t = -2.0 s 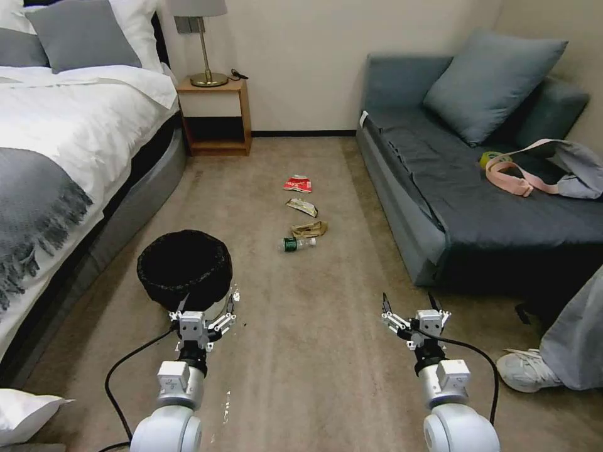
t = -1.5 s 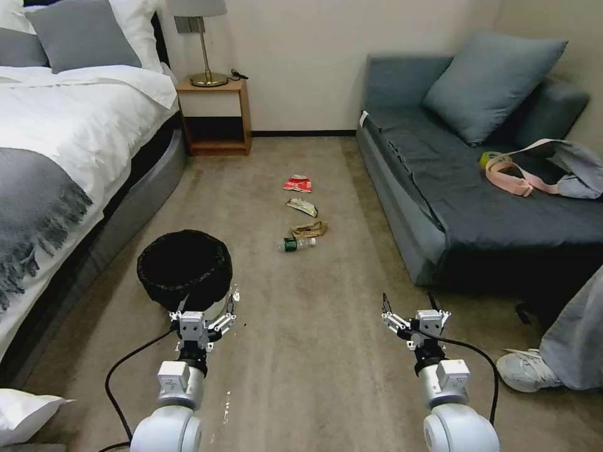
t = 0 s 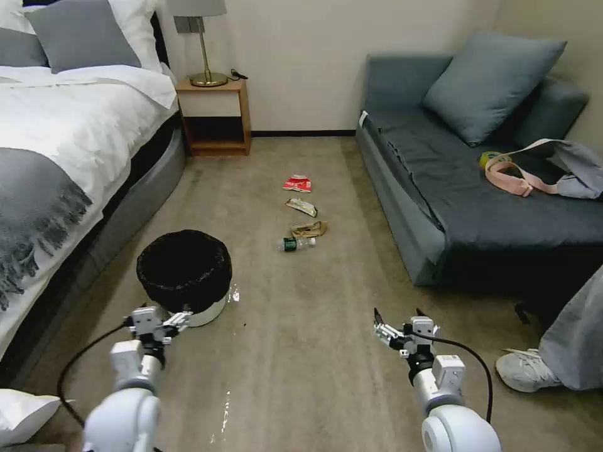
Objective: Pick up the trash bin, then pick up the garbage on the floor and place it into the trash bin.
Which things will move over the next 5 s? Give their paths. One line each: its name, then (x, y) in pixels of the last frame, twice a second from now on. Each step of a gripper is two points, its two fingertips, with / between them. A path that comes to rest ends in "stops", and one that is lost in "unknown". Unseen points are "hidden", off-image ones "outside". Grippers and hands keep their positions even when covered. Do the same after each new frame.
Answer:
white trash bin with black liner: (185, 278) (185, 278) (185, 278) (185, 278) (185, 278) (185, 278) (185, 278) (180, 279) (172, 282) (166, 280) (160, 278)
robot's left gripper: (150, 308)/(193, 302) (129, 296)/(172, 288) (121, 283)/(162, 274) (102, 276)/(141, 263) (106, 262)/(144, 251) (114, 266)/(148, 256) (131, 270)/(148, 266) (134, 272)/(136, 271) (125, 272)/(127, 271) (118, 272)/(120, 272) (110, 261)/(112, 261)
robot's right gripper: (419, 310)/(378, 310) (404, 328)/(366, 326) (402, 327)/(365, 325) (399, 328)/(363, 327) (399, 332)/(362, 331) (397, 334)/(360, 333) (395, 331)/(358, 330) (392, 331)/(355, 329) (392, 333)/(355, 331) (390, 335)/(353, 334) (387, 331)/(350, 330)

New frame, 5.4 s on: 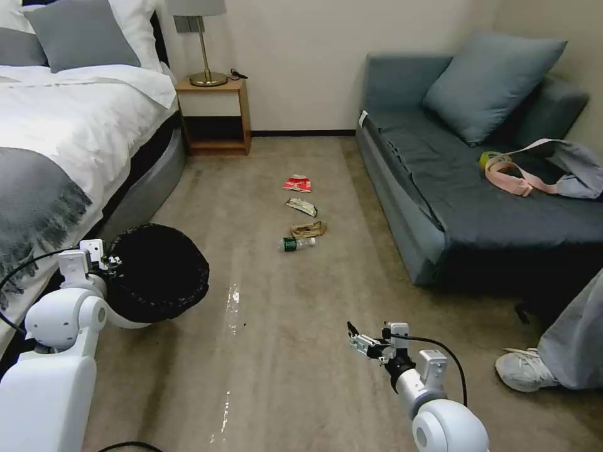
plastic bottle with green label: (298, 244) (298, 244) (298, 244) (296, 249) (297, 255) (297, 264) (297, 274) (297, 289) (295, 304) (293, 322) (293, 342)
crumpled brown paper bag: (309, 230) (309, 230) (309, 230) (308, 234) (309, 240) (309, 248) (310, 257) (311, 270) (310, 283) (311, 299) (311, 316)
robot's right gripper: (386, 325)/(350, 325) (385, 325)/(349, 325) (384, 325)/(348, 325) (382, 324)/(346, 325) (382, 326)/(346, 327) (380, 326)/(344, 327) (378, 327)/(342, 330) (377, 328)/(341, 332) (379, 328)/(343, 336) (378, 328)/(343, 338) (371, 324)/(338, 335)

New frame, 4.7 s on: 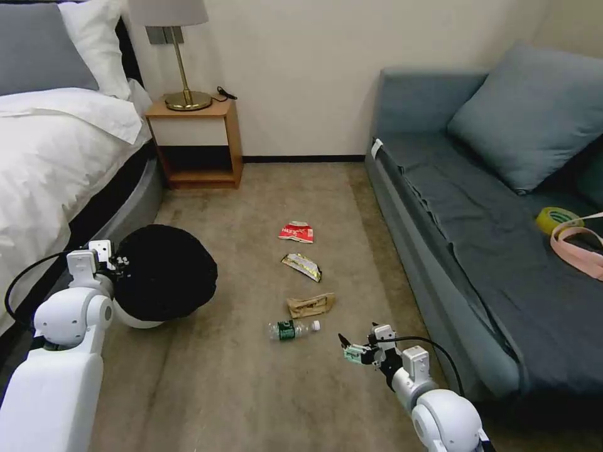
white trash bin with black liner: (164, 276) (165, 278) (165, 278) (164, 278) (167, 276) (172, 279) (173, 281) (173, 281) (173, 281) (175, 281) (180, 280)
plastic bottle with green label: (293, 330) (293, 350) (293, 376) (294, 378) (294, 378) (294, 378) (294, 375) (293, 370) (292, 365) (269, 328) (236, 275)
crumpled brown paper bag: (311, 305) (311, 323) (311, 345) stops
robot's left gripper: (119, 256)/(121, 255) (121, 257)/(123, 257) (121, 258)/(124, 257) (120, 258)/(122, 257) (123, 255)/(125, 255) (132, 261)/(134, 260) (131, 261)/(133, 261) (130, 262)/(132, 262) (130, 262)/(132, 262) (133, 262)/(135, 262) (138, 262)/(140, 262)
robot's right gripper: (376, 327)/(342, 337) (367, 324)/(334, 336) (360, 322)/(328, 335) (348, 303)/(322, 324) (328, 315)/(314, 346) (310, 335)/(305, 370) (292, 354)/(289, 390) (296, 365)/(295, 391) (297, 368)/(296, 378) (283, 324)/(281, 332) (239, 268)/(237, 276)

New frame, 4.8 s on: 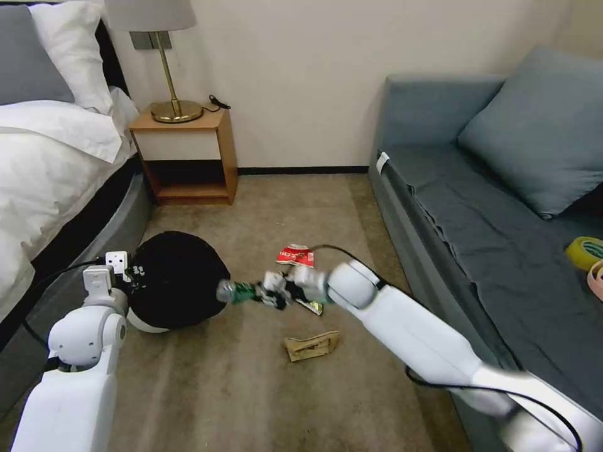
plastic bottle with green label: (247, 292) (220, 250) (190, 243) (187, 267) (186, 283) (186, 287) stops
robot's right gripper: (254, 289)/(252, 297) (229, 250)/(225, 257) (201, 248)/(196, 254) (202, 253)/(187, 271) (233, 238)/(214, 266) (285, 284)/(274, 313) (311, 319)/(303, 350) (315, 322)/(308, 351) (317, 333)/(311, 359) (319, 349)/(317, 362) (318, 352)/(318, 352)

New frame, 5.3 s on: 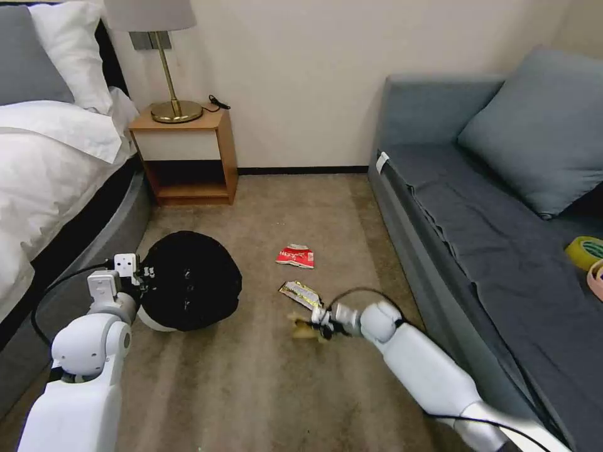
white trash bin with black liner: (189, 281) (196, 278) (200, 277) (201, 277) (193, 275) (187, 273) (188, 273) (192, 274) (190, 273) (188, 273) (184, 272)
plastic bottle with green label: (187, 289) (193, 287) (198, 286) (198, 286) (189, 285) (182, 284) (183, 284) (186, 284) (185, 283) (183, 282) (179, 281)
crumpled brown paper bag: (310, 327) (266, 270) (228, 246) (205, 275) (190, 295) (180, 296) (181, 296) (185, 296) (183, 296) (181, 295) (177, 294)
robot's left gripper: (148, 263)/(150, 263) (154, 260)/(156, 260) (162, 260)/(164, 259) (162, 259)/(164, 259) (156, 258)/(158, 258) (142, 256)/(144, 255) (145, 256)/(147, 256) (151, 258)/(153, 258) (152, 259)/(154, 259) (153, 257)/(155, 257) (143, 255)/(145, 255)
robot's right gripper: (310, 325)/(310, 325) (266, 249)/(266, 250) (229, 234)/(229, 235) (204, 262)/(199, 266) (223, 244)/(204, 261) (292, 254)/(272, 276) (314, 279)/(295, 300) (322, 291)/(304, 312) (323, 298)/(305, 318) (322, 293)/(303, 312) (320, 255)/(296, 267)

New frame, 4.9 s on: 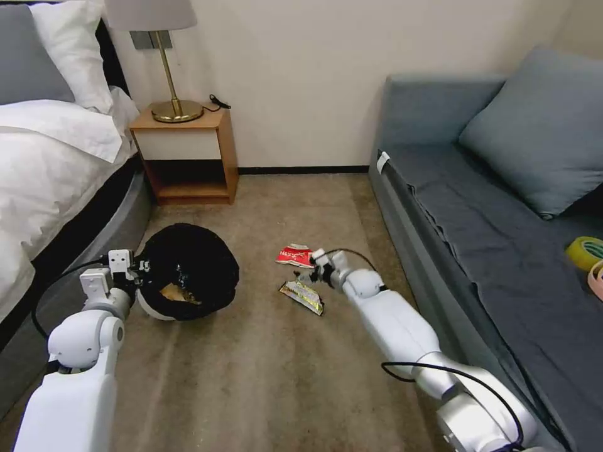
crumpled brown paper bag: (180, 295) (170, 293) (170, 292) (170, 294) (171, 296) stops
robot's left gripper: (145, 255)/(147, 255) (133, 253)/(135, 253) (134, 253)/(136, 253) (136, 255)/(138, 255) (136, 256)/(138, 256) (137, 258)/(139, 258) (138, 258)/(140, 258) (138, 259)/(140, 258) (136, 256)/(138, 256) (133, 260)/(135, 260) (141, 262)/(143, 262)
robot's right gripper: (319, 259)/(296, 273) (326, 253)/(300, 260) (326, 259)/(301, 267) (324, 263)/(299, 272) (324, 265)/(299, 275) (323, 268)/(299, 279) (321, 270)/(297, 281) (320, 272)/(297, 285) (315, 284)/(294, 301) (306, 311)/(288, 335) (306, 333)/(288, 357)

